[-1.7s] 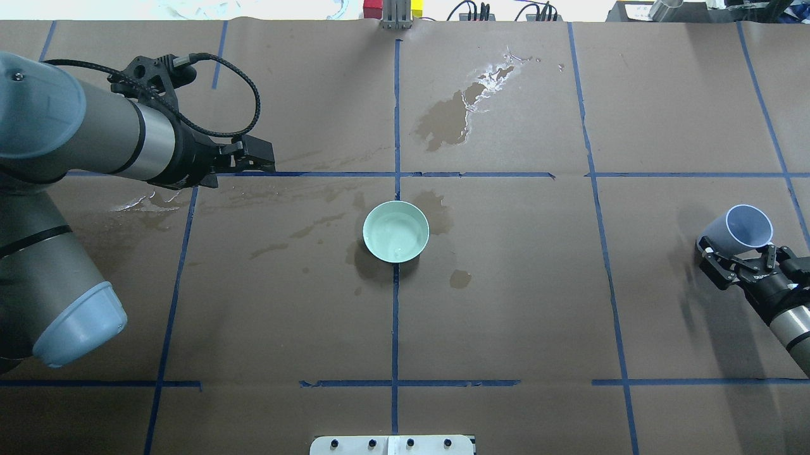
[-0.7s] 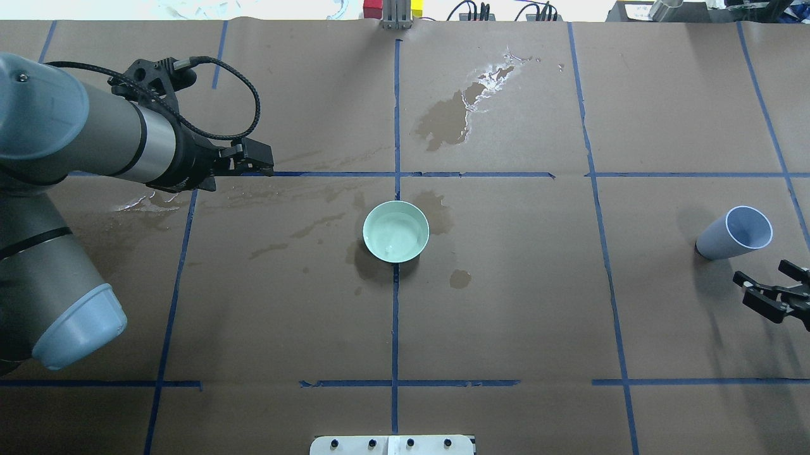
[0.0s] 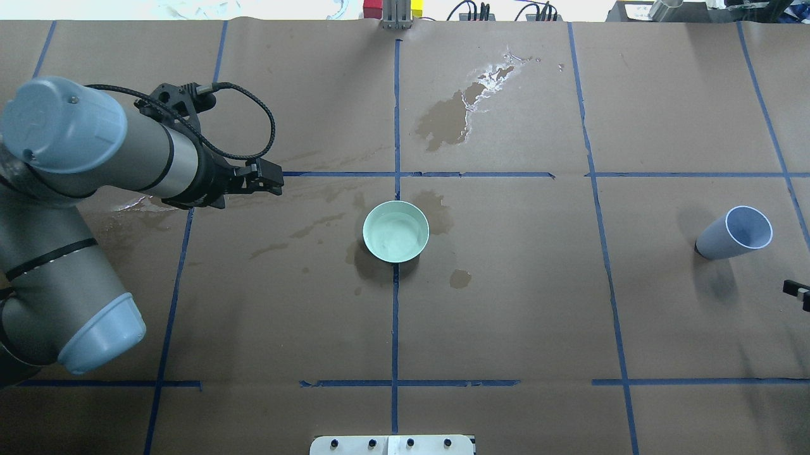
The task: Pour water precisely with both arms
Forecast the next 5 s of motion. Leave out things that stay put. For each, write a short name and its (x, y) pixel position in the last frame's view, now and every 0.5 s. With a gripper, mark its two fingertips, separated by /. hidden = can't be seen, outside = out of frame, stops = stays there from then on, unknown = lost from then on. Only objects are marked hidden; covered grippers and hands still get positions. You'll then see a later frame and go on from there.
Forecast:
pale green bowl: (396, 231) (396, 231) (396, 231) (396, 231) (396, 232) (396, 235) (395, 236) (371, 224) (307, 219) (222, 223) (138, 229)
robot's left gripper: (226, 203)/(278, 190) (250, 229)/(301, 218) (289, 242)/(338, 230) (329, 238)/(375, 227) (343, 248)/(382, 239) (350, 253)/(381, 245) (368, 249)/(370, 249) (338, 232)/(340, 231) (277, 224)/(278, 224) (193, 226)/(194, 226) (108, 229)/(109, 229)
robot's right gripper: (783, 286)/outside outside outside outside outside outside stops

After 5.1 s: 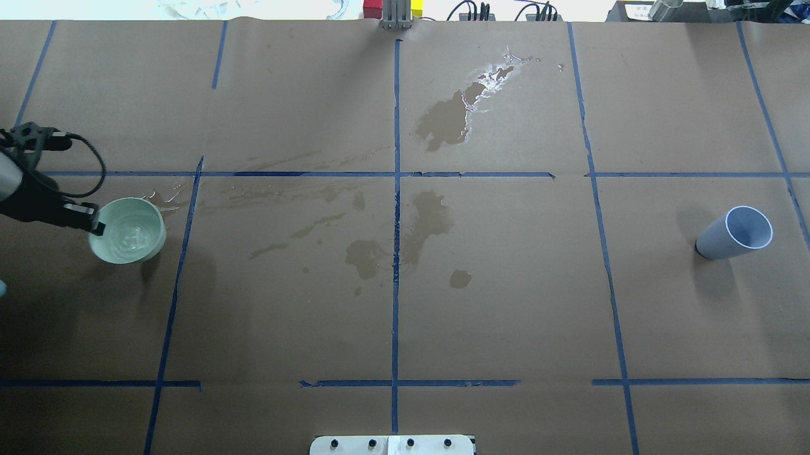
pale green bowl: (128, 230) (84, 240) (70, 242) stops
robot's left gripper: (99, 230)/(101, 230) (55, 237)/(56, 237) (40, 242)/(42, 242) (22, 237)/(37, 238) outside/(7, 206) outside outside outside outside stops

